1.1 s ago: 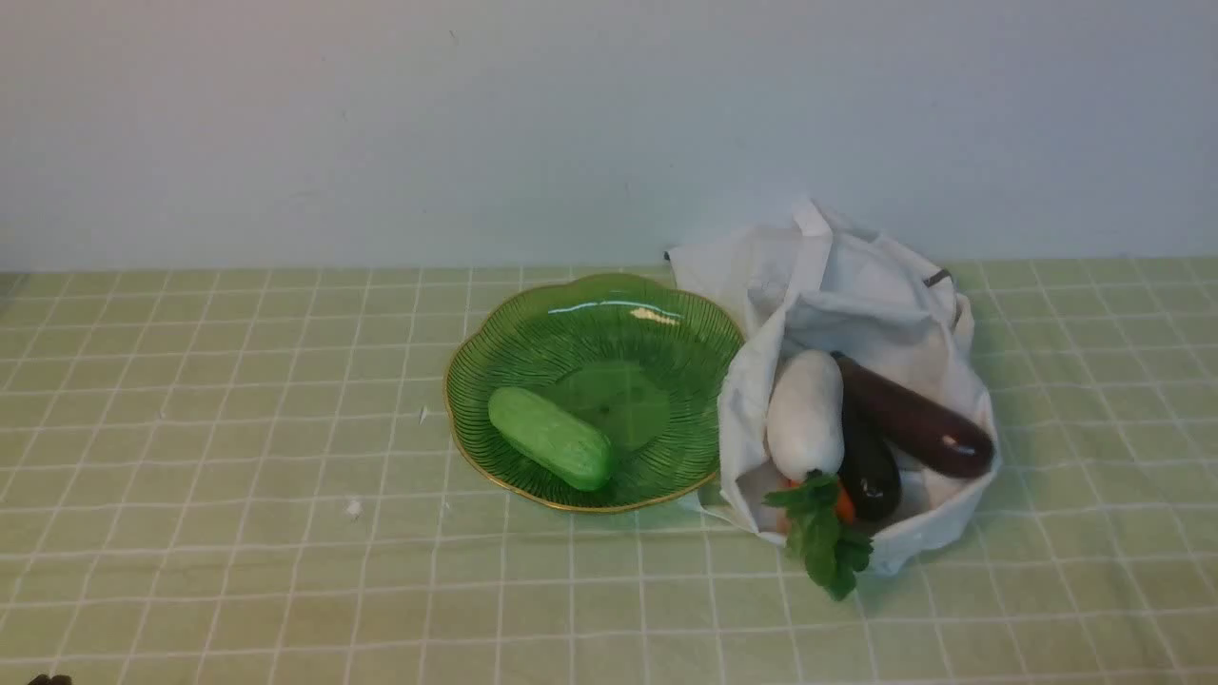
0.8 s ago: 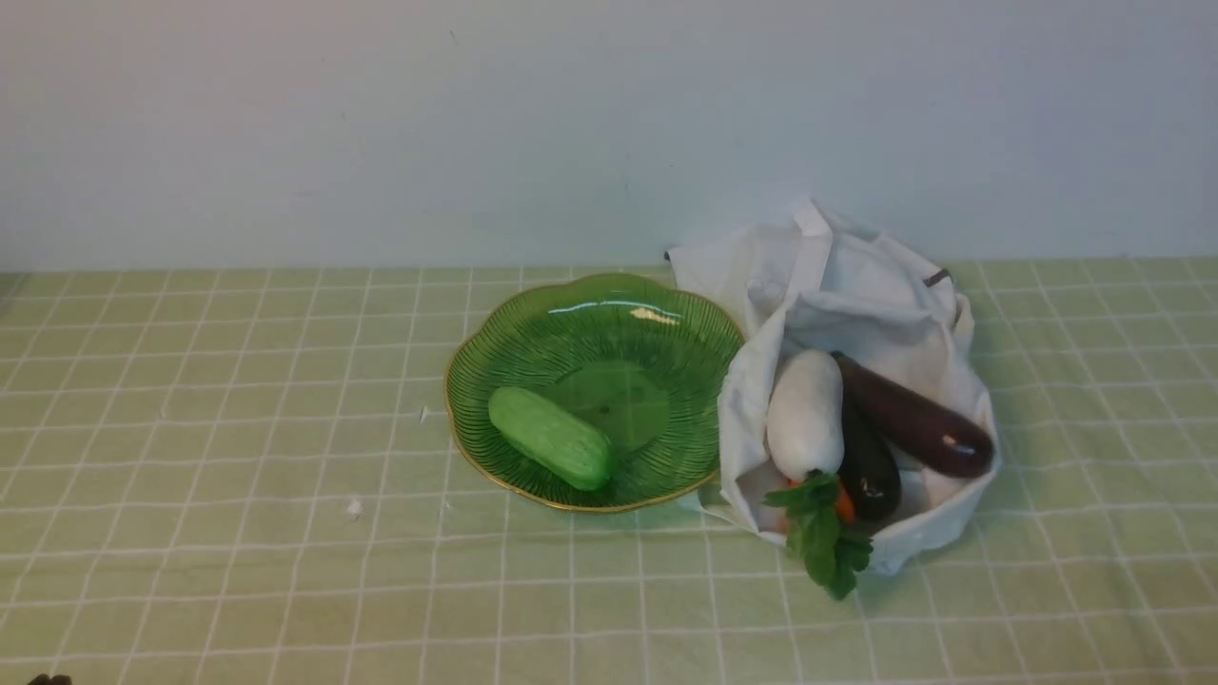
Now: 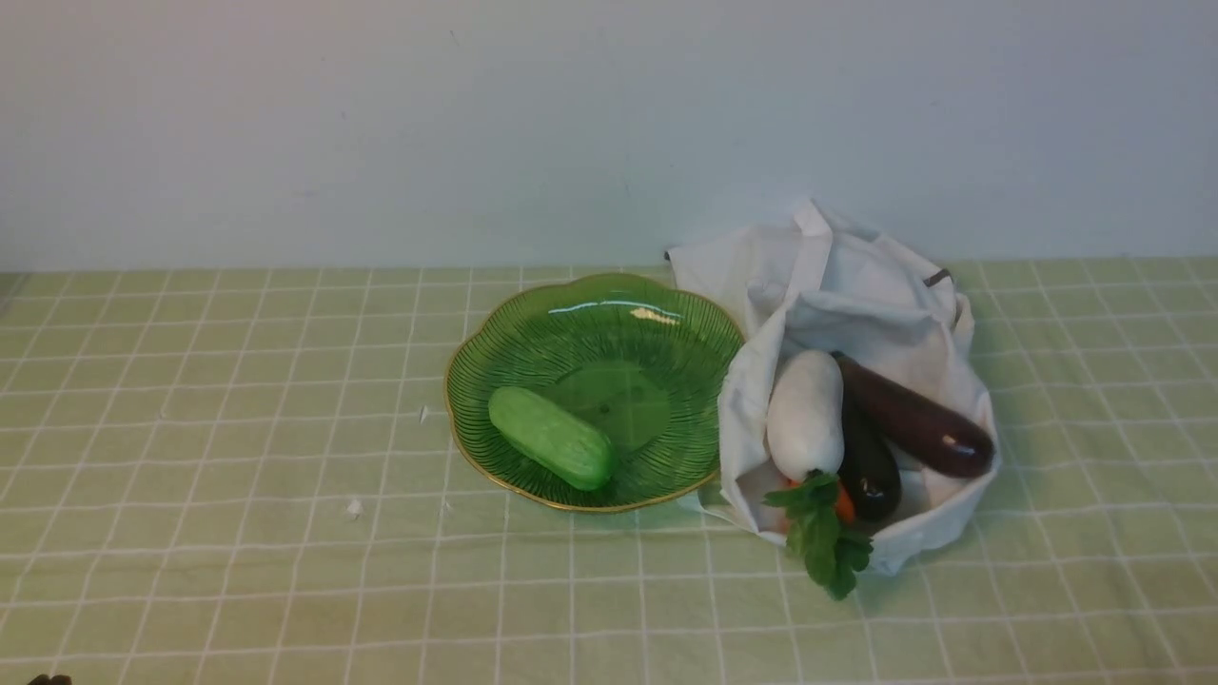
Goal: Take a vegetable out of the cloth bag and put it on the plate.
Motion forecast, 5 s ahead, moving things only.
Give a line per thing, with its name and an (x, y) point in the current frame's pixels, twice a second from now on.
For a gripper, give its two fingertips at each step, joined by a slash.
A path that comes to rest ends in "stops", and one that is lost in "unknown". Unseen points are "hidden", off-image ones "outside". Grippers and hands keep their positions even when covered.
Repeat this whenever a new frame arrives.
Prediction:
white radish with green leaves: (807, 438) (807, 438) (807, 438) (807, 438) (807, 438) (807, 438) (818, 430) (848, 336) (789, 292) (645, 350) (630, 402)
robot's right gripper: outside outside outside outside (1127, 462)/(1128, 462) (860, 424)/(913, 427) (782, 427)/(857, 430) (821, 417)/(883, 407) (648, 274)/(710, 260) (609, 394)/(664, 366) (606, 254)/(671, 209)

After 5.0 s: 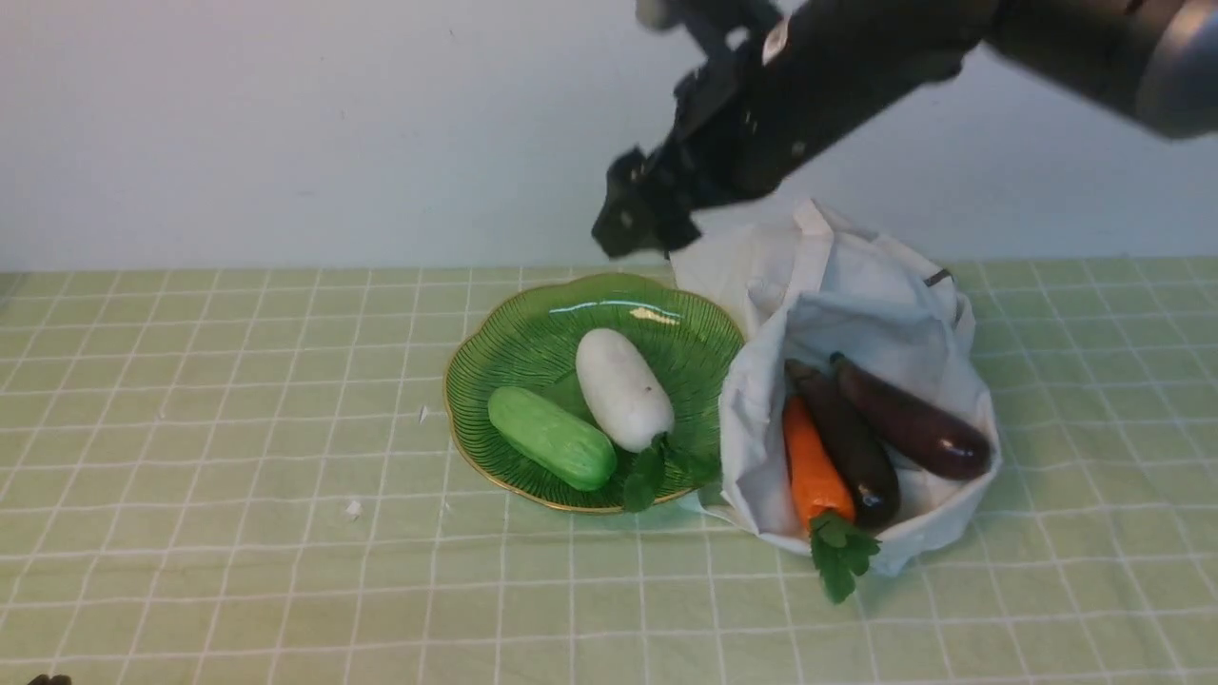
robot's right gripper: (608, 226)/(672, 181) outside outside outside (1187, 417)/(1187, 417) (1182, 437)/(1182, 437) outside outside outside stops

